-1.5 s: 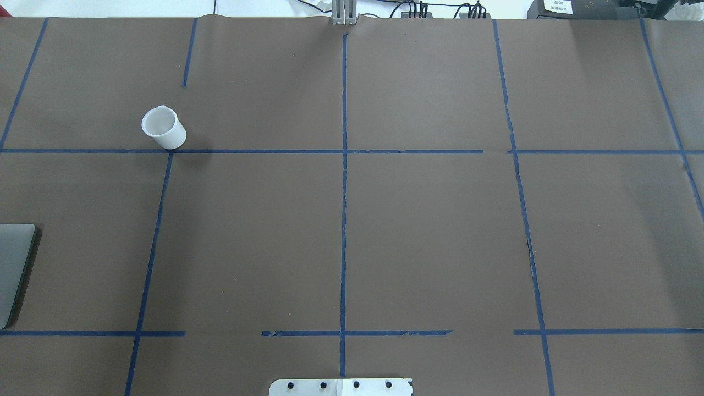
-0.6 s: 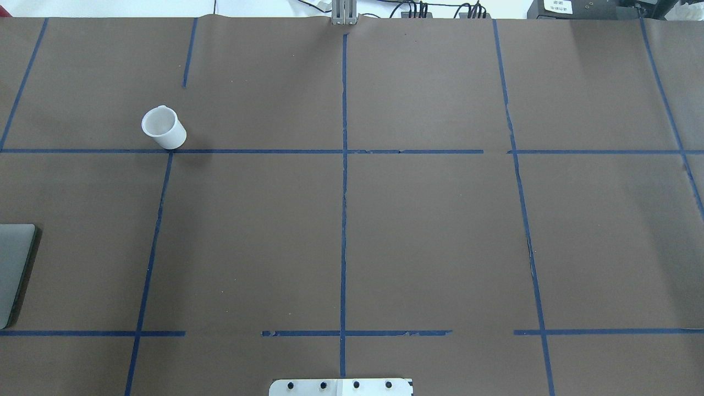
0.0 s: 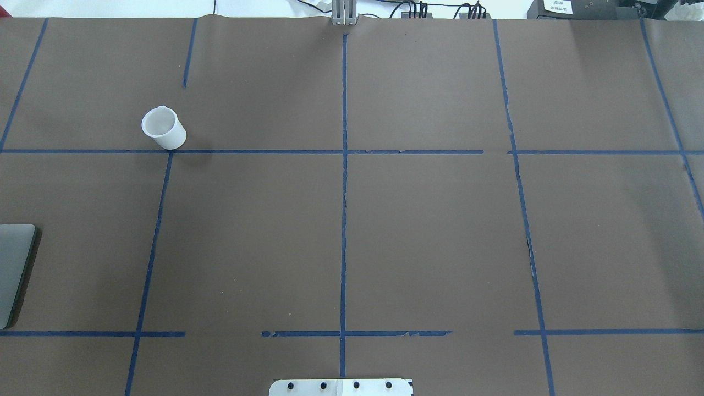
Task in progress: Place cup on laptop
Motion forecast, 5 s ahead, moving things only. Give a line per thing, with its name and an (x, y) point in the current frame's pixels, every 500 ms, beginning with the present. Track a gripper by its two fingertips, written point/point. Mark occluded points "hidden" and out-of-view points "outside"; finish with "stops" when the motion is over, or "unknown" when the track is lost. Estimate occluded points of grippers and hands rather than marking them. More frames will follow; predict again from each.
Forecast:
white cup: (164, 128) (164, 128) (164, 128) (164, 128) (164, 128) (165, 132) (142, 126) hidden hidden hidden hidden
robot's left gripper: outside (51, 109)/(93, 106) (110, 100)/(149, 92) (141, 118)/(178, 109) (154, 123)/(180, 117) (165, 121)/(171, 120) (157, 107)/(163, 105) (78, 145)/(85, 144) outside outside outside

